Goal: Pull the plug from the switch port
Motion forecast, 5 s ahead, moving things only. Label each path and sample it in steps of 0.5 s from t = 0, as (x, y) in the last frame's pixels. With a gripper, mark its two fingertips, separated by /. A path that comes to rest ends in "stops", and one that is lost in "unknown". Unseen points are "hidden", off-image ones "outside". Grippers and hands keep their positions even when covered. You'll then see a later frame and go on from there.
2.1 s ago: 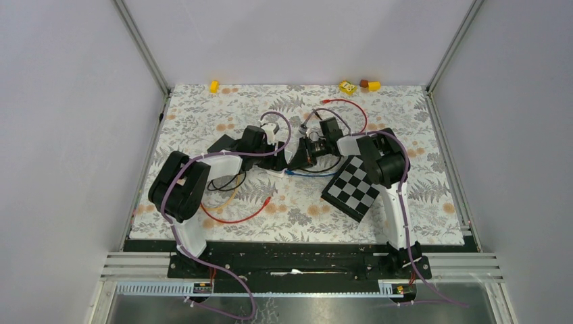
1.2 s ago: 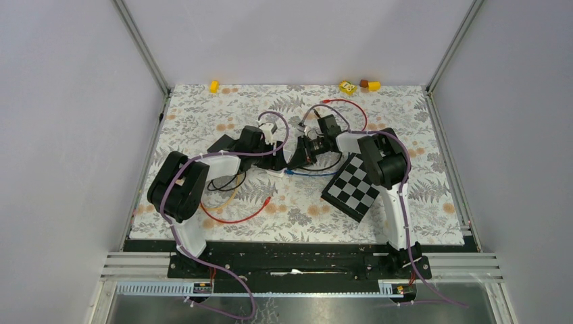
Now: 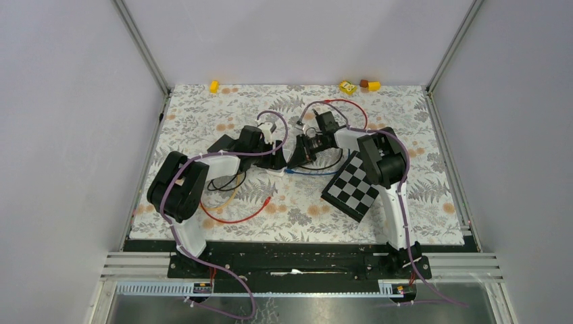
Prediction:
black network cable: (330, 148) (330, 148) (330, 148) (330, 148) (330, 148) (330, 148) (330, 148) (330, 148) (330, 146) (324, 138) (319, 129)
robot's right gripper: (289, 167)/(290, 167) (288, 166)/(289, 167) (294, 164)/(295, 165) (296, 157)/(300, 158) (310, 149)/(318, 144) (336, 147)/(344, 143) (341, 150)/(347, 147) (341, 148)/(346, 145) (342, 148)/(346, 146) (337, 145)/(338, 144) (327, 124)/(327, 124)

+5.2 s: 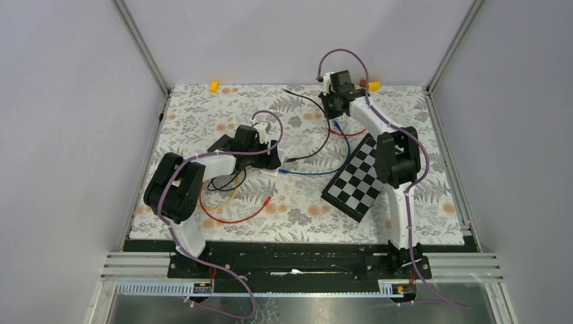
black network cable: (316, 125) (325, 120) (333, 116) stops
robot's left gripper: (265, 161)/(279, 163) (265, 161)/(279, 163) (265, 161)/(279, 163) (265, 161)/(280, 163) (271, 159)/(285, 161) (275, 155)/(292, 158) (271, 157)/(289, 165) (266, 164)/(284, 171) (271, 163)/(287, 170) stops
robot's right gripper: (326, 116)/(327, 115) (345, 95)/(346, 95) (351, 107)/(356, 107) (346, 116)/(364, 113) (336, 123)/(351, 122) (331, 133)/(345, 132) (327, 138)/(340, 137) (304, 157)/(314, 155) (297, 167)/(304, 166) (295, 169)/(301, 169) (293, 168)/(297, 170)

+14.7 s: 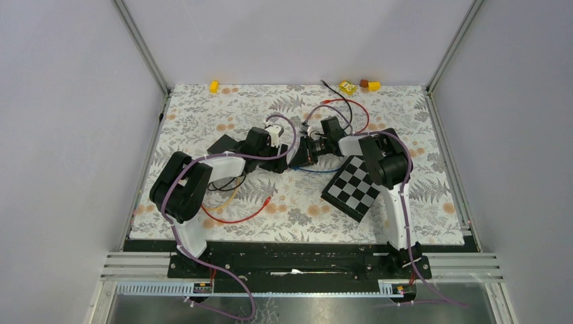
small white network switch: (278, 162) (278, 162) (276, 161) (271, 159) (269, 158) (274, 156) (286, 148) (285, 136) (280, 130) (279, 127) (278, 124)
robot's left gripper: (271, 161)/(285, 166) (271, 161)/(285, 166) (270, 161)/(285, 165) (262, 158)/(277, 161) (261, 158)/(276, 162) (265, 158)/(279, 163) (273, 150)/(283, 159) (273, 136)/(280, 148) (262, 128)/(269, 142) (255, 120)/(265, 138) (244, 123)/(258, 138)
robot's right gripper: (289, 167)/(290, 168) (289, 167)/(291, 167) (290, 166)/(291, 166) (292, 171)/(293, 171) (295, 164)/(296, 164) (298, 165)/(300, 166) (305, 159)/(312, 159) (327, 154)/(334, 154) (328, 157)/(336, 156) (329, 158)/(336, 157) (322, 166)/(330, 160)

